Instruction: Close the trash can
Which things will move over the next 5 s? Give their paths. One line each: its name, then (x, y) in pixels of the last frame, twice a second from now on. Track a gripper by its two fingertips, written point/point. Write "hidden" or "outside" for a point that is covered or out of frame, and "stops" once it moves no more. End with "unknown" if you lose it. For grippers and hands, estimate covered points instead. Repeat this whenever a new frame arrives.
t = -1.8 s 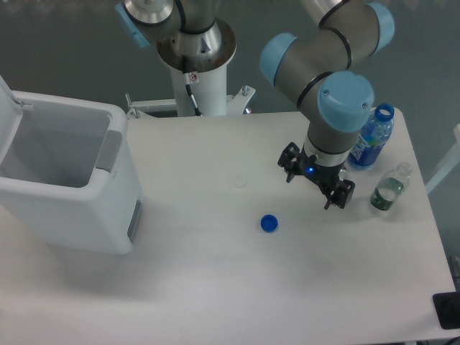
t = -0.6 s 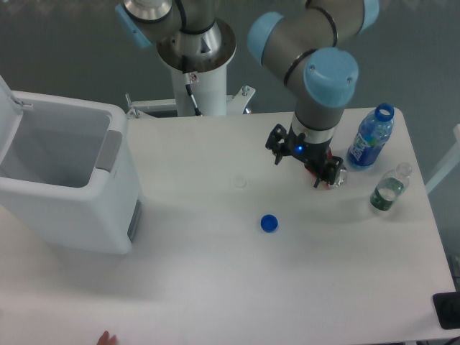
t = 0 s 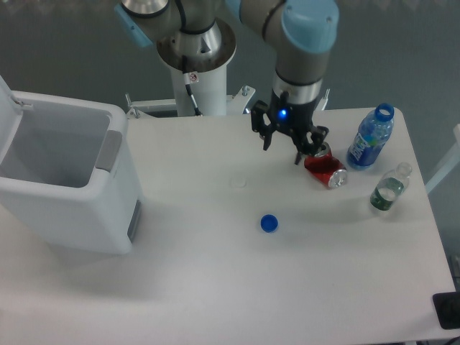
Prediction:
gripper: (297, 162)/(267, 149) (248, 136)/(242, 134) (196, 113)/(194, 112) (135, 90)/(133, 90) (76, 53)/(74, 52) (20, 11)/(19, 10) outside outside outside outside outside

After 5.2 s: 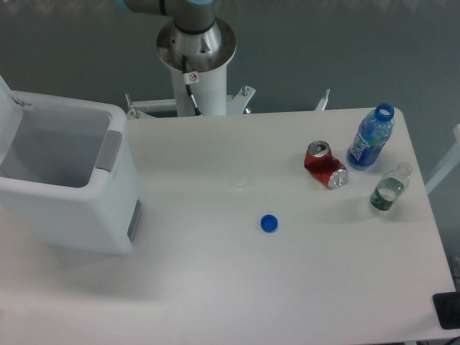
white trash can lid: (6, 116) (6, 116) (6, 116) (6, 115) (6, 113) (6, 110) (6, 103) (6, 98) (9, 103) (17, 115) (26, 125)
gripper: outside outside outside outside outside outside outside outside outside (23, 97)/(23, 97) (47, 112)/(47, 112)

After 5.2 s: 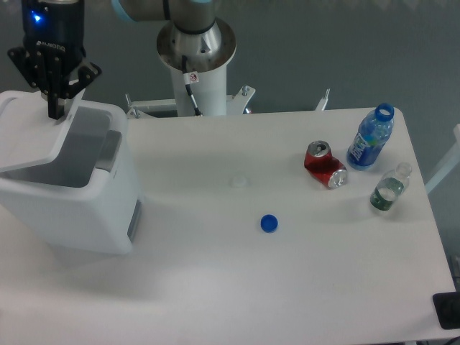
white trash can lid: (30, 129) (36, 133) (41, 136) (44, 138) (47, 140) stops
gripper: (56, 116)/(56, 116) (66, 122)/(66, 122) (73, 134)/(73, 134) (81, 139)/(81, 139) (85, 146)/(85, 146) (88, 149)/(88, 149) (89, 151)/(89, 151) (89, 152)/(89, 152) (90, 152)/(90, 152) (88, 149)/(88, 149) (137, 154)/(113, 148)

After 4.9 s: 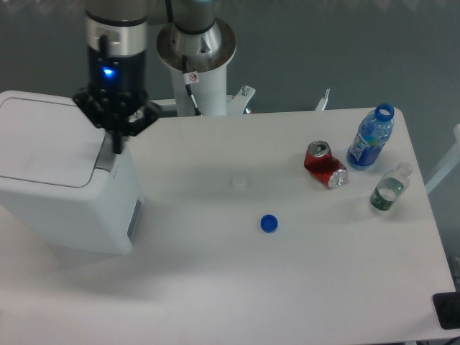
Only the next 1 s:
gripper: (126, 153)/(106, 148) (230, 154)/(180, 149) (312, 172)/(264, 170)

